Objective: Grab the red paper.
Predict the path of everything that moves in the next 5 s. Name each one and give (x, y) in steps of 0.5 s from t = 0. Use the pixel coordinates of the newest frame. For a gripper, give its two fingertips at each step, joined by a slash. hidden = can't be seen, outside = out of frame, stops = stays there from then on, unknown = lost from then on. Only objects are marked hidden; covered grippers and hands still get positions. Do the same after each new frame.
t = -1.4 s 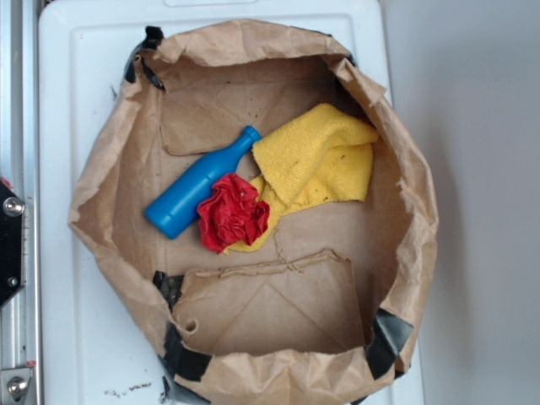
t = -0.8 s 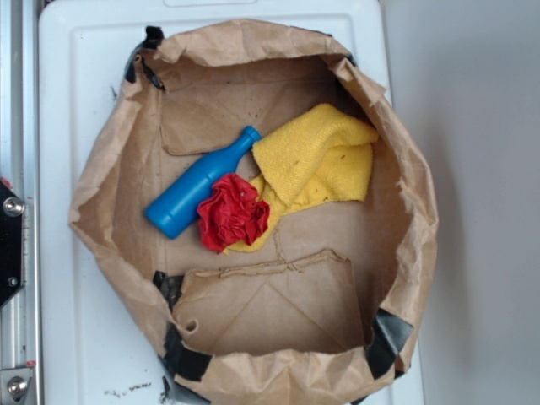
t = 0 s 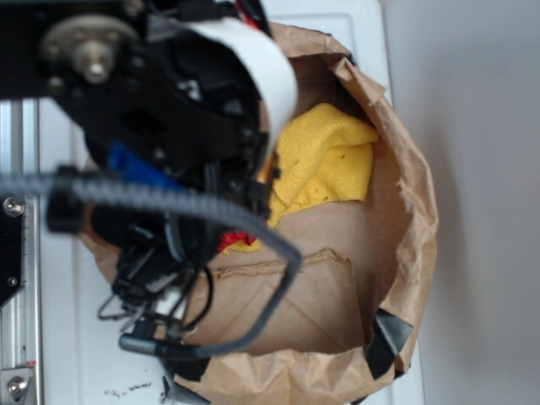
black robot gripper: (214, 135)/(165, 228) (265, 142)/(215, 233) (275, 143)/(224, 235) (252, 133)/(205, 220) (251, 138)/(204, 222) (263, 156)/(214, 238) (262, 165)/(214, 245) (261, 174)/(214, 252) (258, 183)/(215, 252) (254, 192)/(218, 244) (252, 197)/(221, 243)

